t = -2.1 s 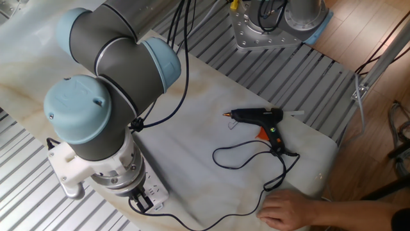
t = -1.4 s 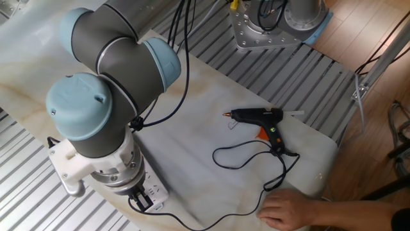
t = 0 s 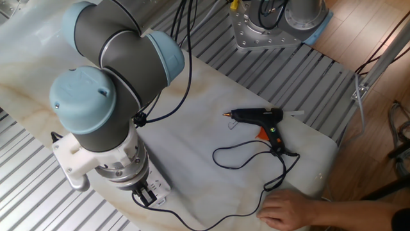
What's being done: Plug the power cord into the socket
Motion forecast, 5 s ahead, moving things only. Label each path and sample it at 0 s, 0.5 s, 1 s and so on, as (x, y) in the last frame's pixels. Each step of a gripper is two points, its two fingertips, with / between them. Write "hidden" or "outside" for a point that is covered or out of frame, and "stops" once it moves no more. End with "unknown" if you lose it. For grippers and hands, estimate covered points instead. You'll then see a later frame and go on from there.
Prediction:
gripper: (143, 193)/(143, 193) (143, 195)/(143, 195) (143, 196)/(142, 196) (145, 192)/(145, 191) (146, 190)/(145, 190) (144, 194)/(144, 193) (143, 195)/(143, 194) (145, 194)/(141, 189) (147, 190)/(141, 183) stops

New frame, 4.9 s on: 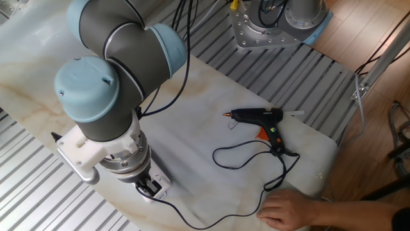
gripper: (148, 191)/(140, 183) (148, 191)/(139, 183) (146, 189)/(139, 182) (143, 185)/(142, 185) (142, 189)/(142, 189) (146, 194)/(138, 185) (153, 190)/(143, 180) (158, 187)/(148, 179) (164, 176)/(155, 169) (164, 165)/(157, 159) (163, 163)/(158, 159)

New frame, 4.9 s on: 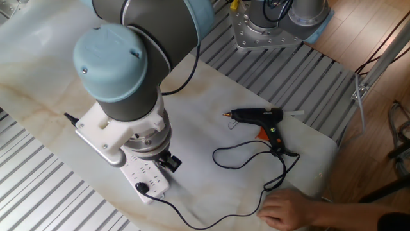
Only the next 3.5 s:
gripper: (163, 162)/(158, 159) (162, 172)/(155, 168) (164, 165)/(157, 161) (167, 143)/(162, 140) (165, 138)/(160, 134) (144, 119)/(139, 116) (138, 99)/(134, 96) (138, 98)/(134, 96)

